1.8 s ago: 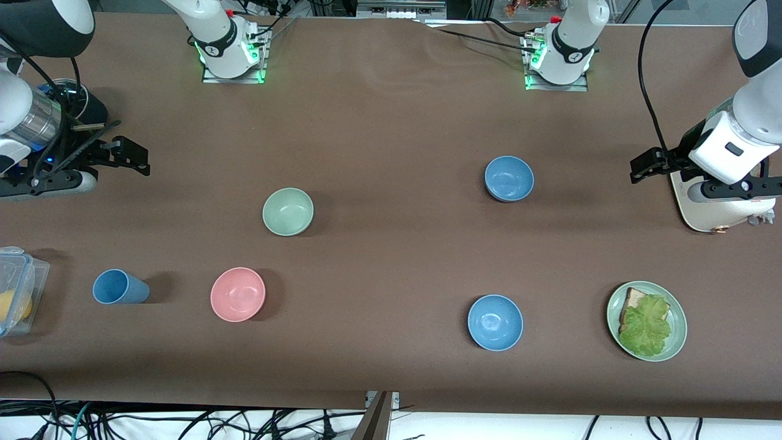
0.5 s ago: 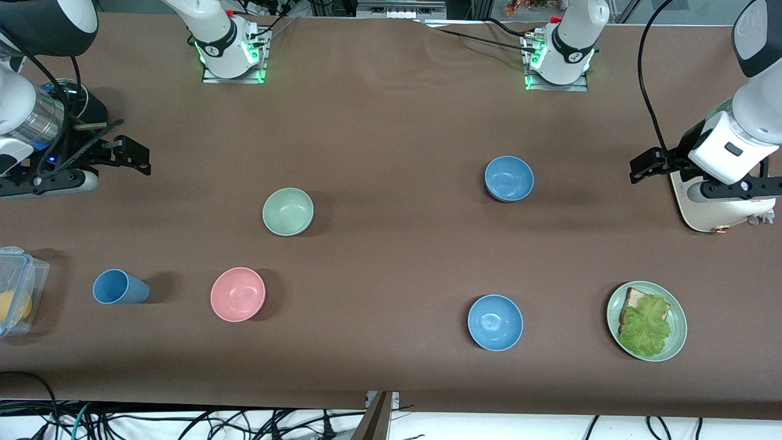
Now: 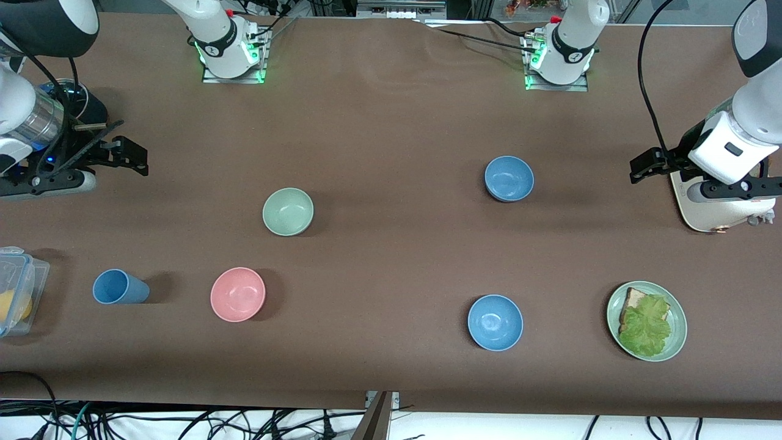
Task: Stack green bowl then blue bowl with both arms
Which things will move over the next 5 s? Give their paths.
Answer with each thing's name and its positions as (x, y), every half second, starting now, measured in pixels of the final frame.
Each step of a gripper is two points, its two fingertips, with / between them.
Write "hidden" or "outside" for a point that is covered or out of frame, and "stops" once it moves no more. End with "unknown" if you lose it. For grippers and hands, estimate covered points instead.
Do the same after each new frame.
green bowl: (288, 211) (288, 211) (288, 211) (288, 211) (288, 211) (288, 211) (288, 211) (288, 211) (290, 210) (305, 212) (374, 221)
robot's right gripper: (97, 177)/(145, 172) (92, 178)/(141, 173) (91, 178)/(140, 173) (90, 178)/(139, 174) (95, 182)/(144, 177) (146, 199)/(188, 192) (233, 208)/(267, 204) (251, 208)/(281, 206) (266, 211)/(273, 210) (280, 214)/(282, 214) (349, 218)/(351, 218)

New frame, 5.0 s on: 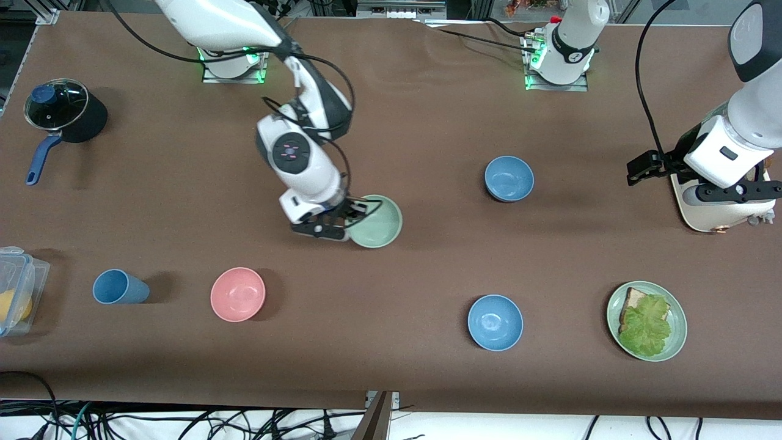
green bowl: (374, 221) (403, 223) (413, 224) stops
blue bowl: (508, 178) (508, 178) (508, 178) (508, 178) (508, 178) (508, 178) (508, 178) (510, 180) (508, 183) (465, 194) (424, 211)
robot's left gripper: (630, 181)/(676, 179) (630, 181)/(676, 179) (630, 181)/(676, 179) (630, 181)/(676, 179) (619, 178)/(664, 176) (539, 181)/(573, 182) (505, 185)/(534, 190) (518, 184)/(525, 186) (535, 192)/(537, 192) (485, 196)/(487, 196) (440, 216)/(442, 216)
robot's right gripper: (349, 218)/(351, 218) (388, 217)/(389, 217) (386, 218)/(398, 221) (318, 233)/(351, 246) (180, 217)/(220, 220) (126, 172)/(168, 172) (120, 172)/(164, 172) (117, 174)/(161, 173) (110, 174)/(156, 173) stops

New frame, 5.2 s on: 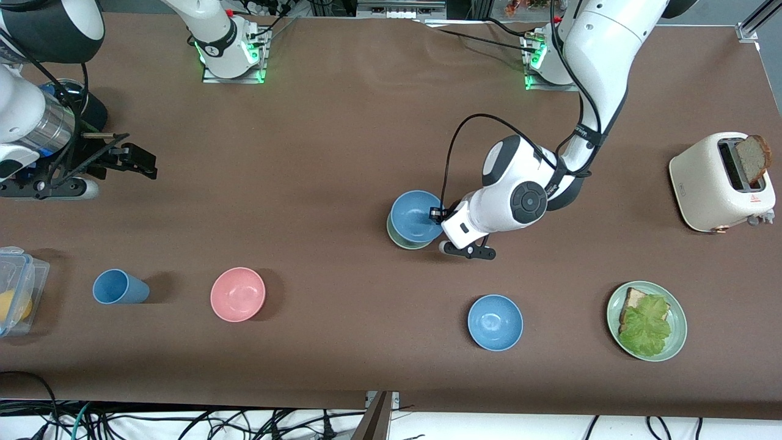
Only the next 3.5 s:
robot's left gripper: (437, 220)/(439, 220) (436, 223)/(438, 223) (432, 221)/(436, 222) (428, 224)/(452, 228) (511, 194)/(550, 196) (589, 188)/(634, 185) (614, 186)/(656, 181) (622, 175)/(666, 170)

